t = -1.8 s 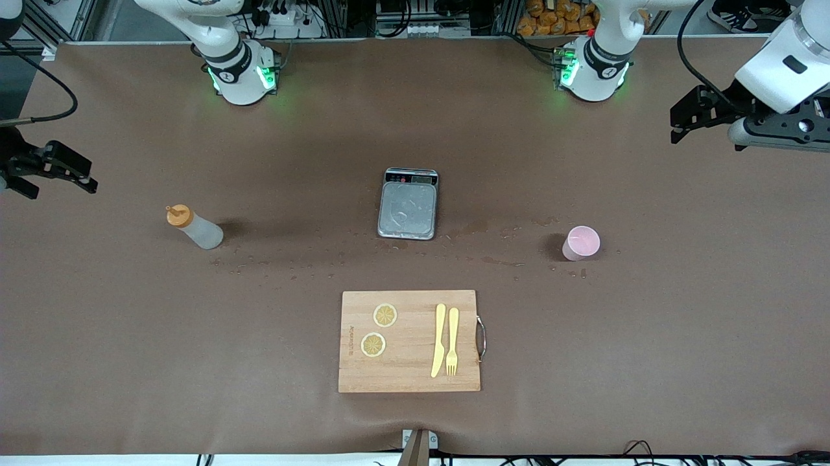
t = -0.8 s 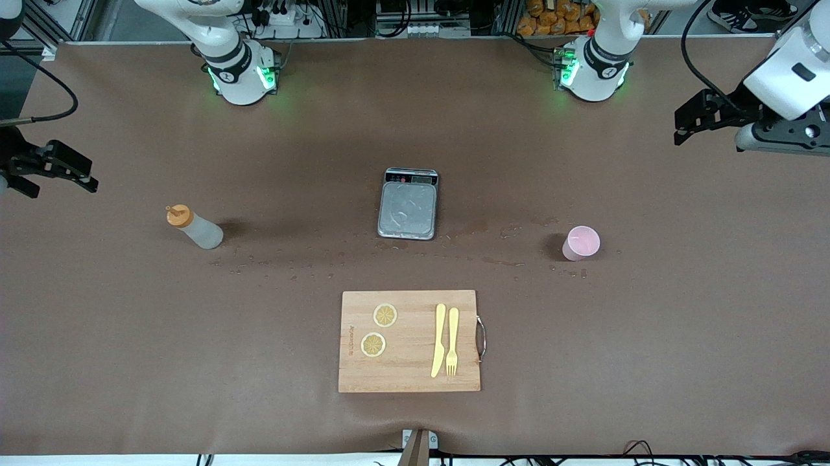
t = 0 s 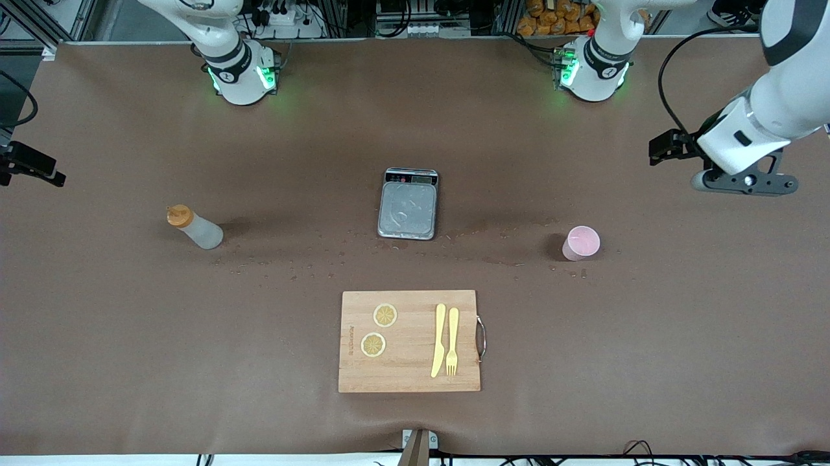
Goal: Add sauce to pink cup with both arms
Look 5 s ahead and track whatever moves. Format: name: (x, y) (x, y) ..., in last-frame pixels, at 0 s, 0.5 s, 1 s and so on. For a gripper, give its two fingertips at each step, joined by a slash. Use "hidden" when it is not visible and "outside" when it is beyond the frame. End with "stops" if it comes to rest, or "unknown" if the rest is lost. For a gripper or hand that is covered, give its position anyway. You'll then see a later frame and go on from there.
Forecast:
robot's left gripper: (653, 161)/(702, 165) (636, 177)/(680, 180) (620, 198)/(661, 200) (613, 217)/(648, 216) (609, 227)/(642, 224) (595, 238)/(627, 234) (583, 243)/(614, 239) (580, 246)/(610, 241) (582, 244)/(594, 243) (587, 244)/(588, 244) (590, 248)/(591, 248)
robot's right gripper: (12, 180)/(62, 181) (47, 166)/(76, 192) (80, 173)/(91, 210) (100, 177)/(101, 217) (122, 178)/(117, 217) (147, 184)/(143, 220) (166, 198)/(161, 230) (175, 207)/(167, 239) (188, 212)/(180, 243) (199, 214)/(191, 246) (204, 215)/(197, 245)

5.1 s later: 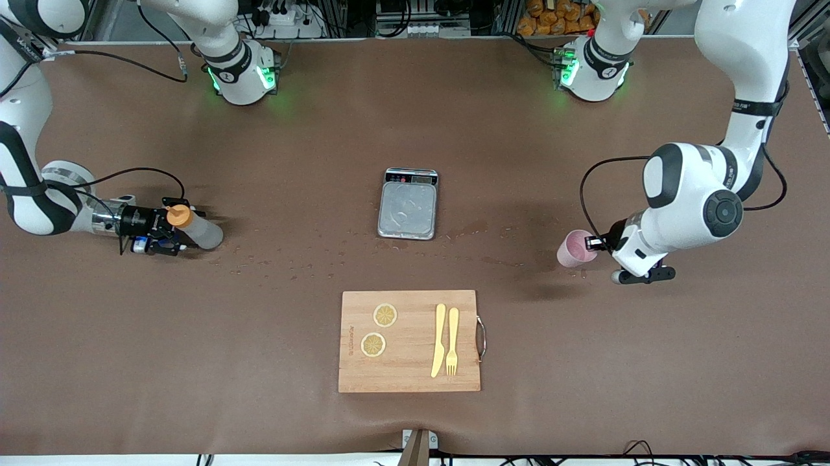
squeeze bottle with orange cap: (196, 228) (198, 229) (199, 234) (197, 241) (204, 243) (217, 240) (231, 237) (245, 230) (276, 220) (297, 207) (308, 196)
pink cup: (576, 249) (562, 247) (520, 237) (464, 223) (431, 216) (414, 212) (397, 209) stops
robot's left gripper: (590, 247)/(591, 247) (582, 244)/(583, 244) (525, 229)/(526, 229) (469, 214)/(470, 213) (434, 207)/(435, 206) (414, 201)/(414, 200) (404, 201)/(410, 198) (399, 209)/(427, 193) (460, 211)/(498, 197) (513, 209)/(555, 203) (563, 201)/(608, 203)
robot's right gripper: (204, 215)/(197, 245) (207, 221)/(203, 240) (212, 228)/(209, 245) (206, 235)/(204, 254) (211, 237)/(209, 257) (227, 232)/(225, 253) (237, 228)/(236, 248) (247, 223)/(246, 244) (269, 214)/(268, 232) (284, 202)/(282, 219) (295, 188)/(292, 205)

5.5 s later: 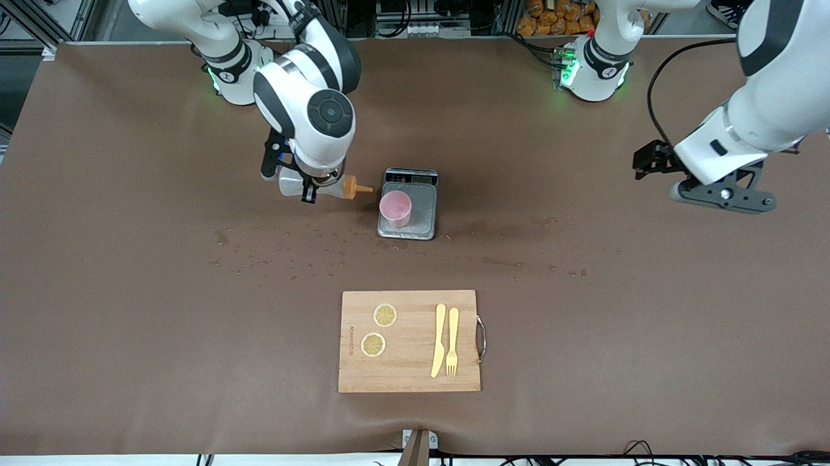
squeeze bottle with orange cap: (320, 185) (328, 197) (333, 200) (334, 198) (328, 203) (308, 210) (281, 208) (221, 207) (188, 209) (194, 214) (193, 217)
robot's left gripper: (640, 175)/(691, 183) (681, 148)/(736, 153) (685, 143)/(742, 144) (689, 138)/(748, 142) stops
robot's right gripper: (310, 177)/(307, 193) (317, 188)/(313, 204) (323, 190)/(320, 205) (323, 187)/(320, 202) (319, 191)/(315, 207) (300, 199)/(296, 216) (269, 199)/(267, 217) (210, 198)/(211, 215) (191, 203)/(192, 218) (200, 207)/(202, 221) (202, 209)/(203, 223)

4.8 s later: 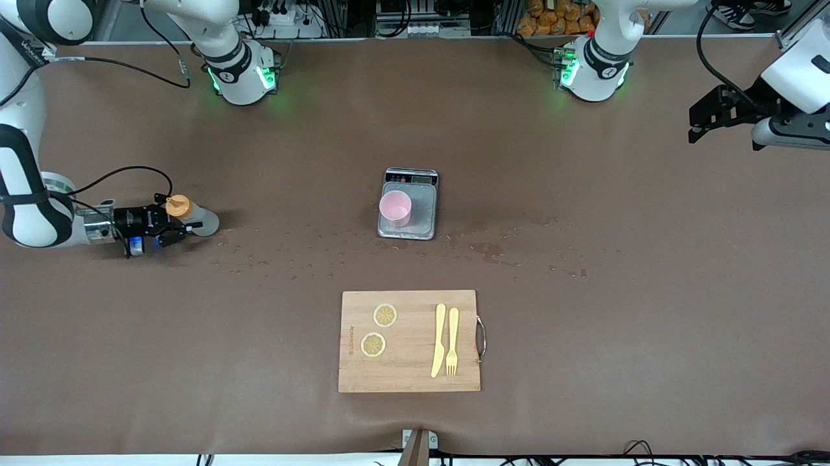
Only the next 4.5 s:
robot's right gripper: (200, 209)/(201, 223) (201, 206)/(204, 229) (169, 211)/(174, 242) (122, 209)/(133, 240) (122, 205)/(150, 230) (72, 173)/(111, 187) (20, 161)/(68, 163) (36, 174)/(92, 171) (18, 185)/(77, 178) (11, 188)/(71, 180)

